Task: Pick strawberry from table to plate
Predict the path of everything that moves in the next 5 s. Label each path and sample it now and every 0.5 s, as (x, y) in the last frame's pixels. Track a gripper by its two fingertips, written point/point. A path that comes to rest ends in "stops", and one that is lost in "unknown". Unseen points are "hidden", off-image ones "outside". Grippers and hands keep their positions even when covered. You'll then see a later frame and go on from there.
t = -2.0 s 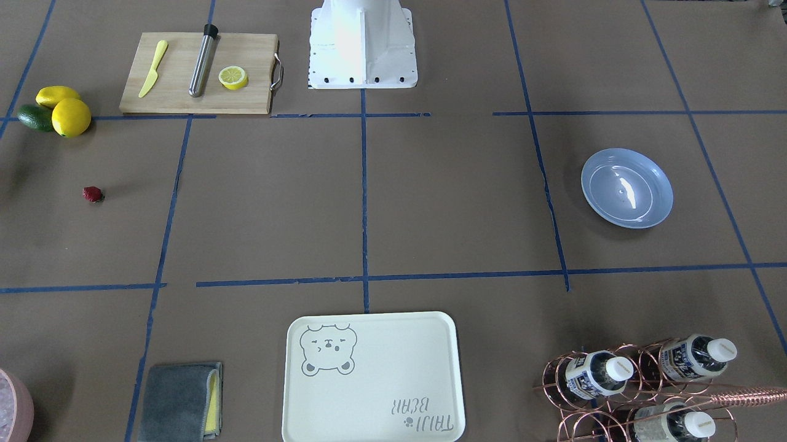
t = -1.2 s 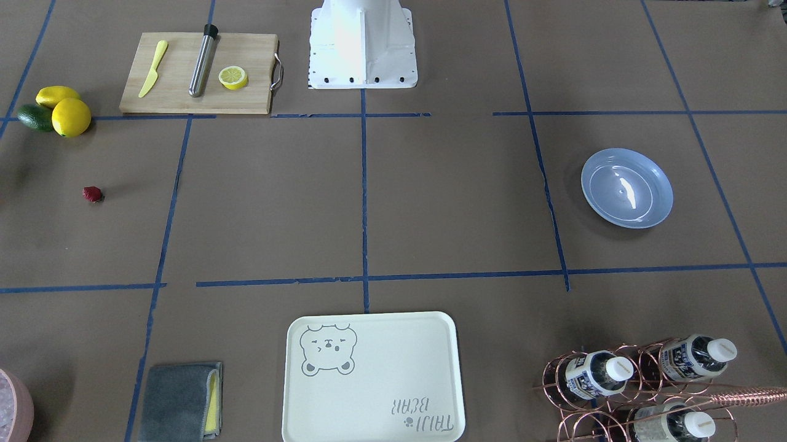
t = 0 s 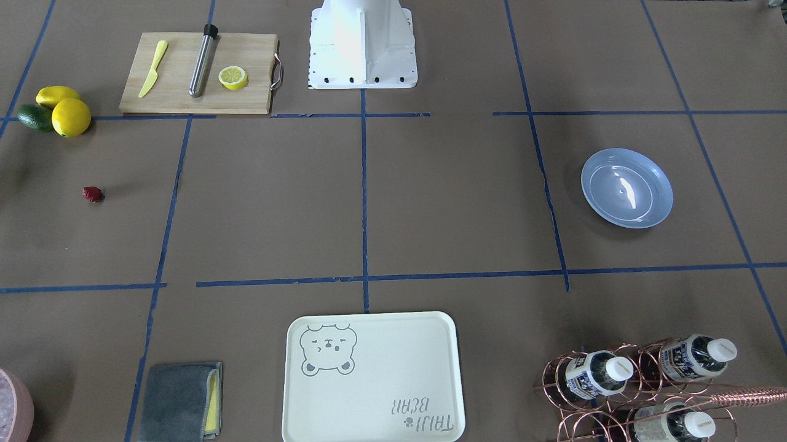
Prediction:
blue plate: (627, 188) (627, 188) (627, 188) (627, 188) (627, 188) (627, 188) (618, 188) (600, 188) (531, 182) (449, 175) (367, 168)
robot's left gripper: outside outside (772, 186)/(729, 172) (718, 202)/(679, 188) (700, 214)/(661, 203) (681, 212)/(647, 201) (671, 210)/(649, 203) (648, 202)/(644, 201) (590, 187)/(588, 186) (438, 167)/(436, 167) (402, 172)/(400, 171)

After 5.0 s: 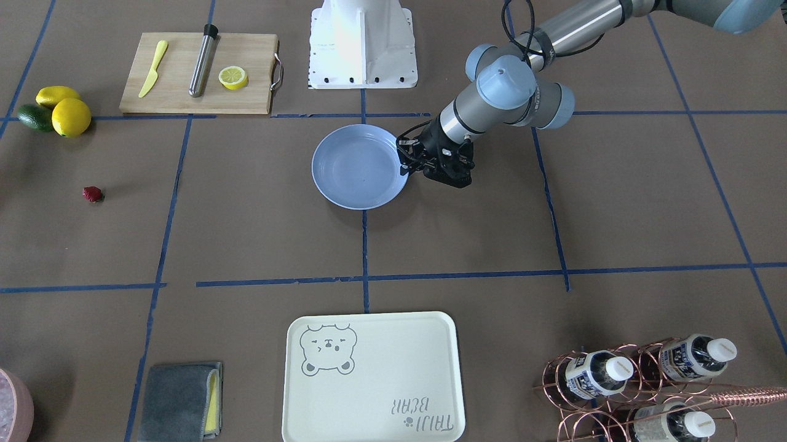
red strawberry: (92, 194) (92, 194) (92, 194) (92, 194) (92, 194) (92, 194) (92, 194) (95, 192) (118, 188) (158, 182) (260, 166)
robot's left gripper: (403, 173)/(401, 172) (405, 180)/(403, 179) (406, 183)/(401, 181) (414, 181)/(385, 169) (412, 178)/(383, 166) (414, 180)/(384, 168) (414, 181)/(384, 169) (414, 181)/(384, 169) (414, 181)/(384, 169) (413, 178)/(382, 166) (432, 180)/(400, 166)
robot's right gripper: outside outside (6, 167)/outside (48, 171)/(5, 183) (110, 184)/(69, 188) (121, 190)/(81, 193) (116, 194)/(81, 195) (112, 193)/(92, 195) (114, 190)/(100, 192) (157, 183)/(144, 184) (269, 171)/(257, 171)

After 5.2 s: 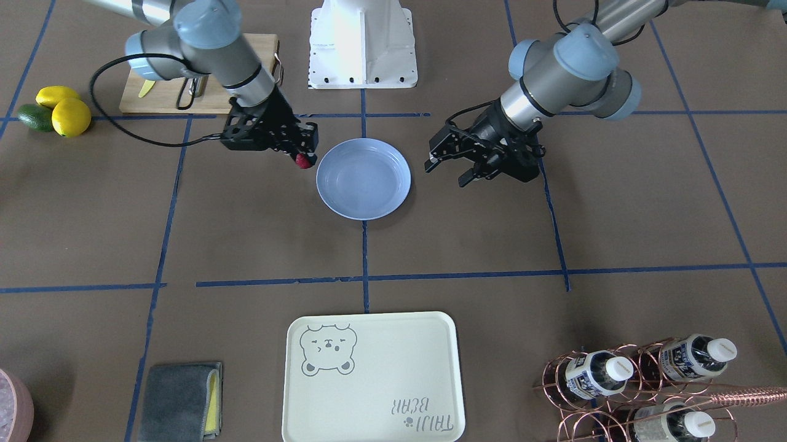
red strawberry: (304, 160) (328, 167) (353, 175) (360, 179) stops
robot's left gripper: (457, 184)/(426, 170) (562, 199)/(530, 181) (584, 198)/(552, 179) (585, 198)/(551, 180) (584, 199)/(550, 180) (585, 200)/(551, 181) (605, 203)/(571, 184) (724, 203)/(680, 183) outside outside outside
robot's right gripper: (312, 163)/(299, 163) (373, 164)/(360, 162) (371, 178)/(358, 175) (370, 185)/(357, 181) (370, 185)/(358, 182) (383, 181)/(349, 173) (322, 173)/(285, 166) (151, 197)/(105, 195) outside outside outside

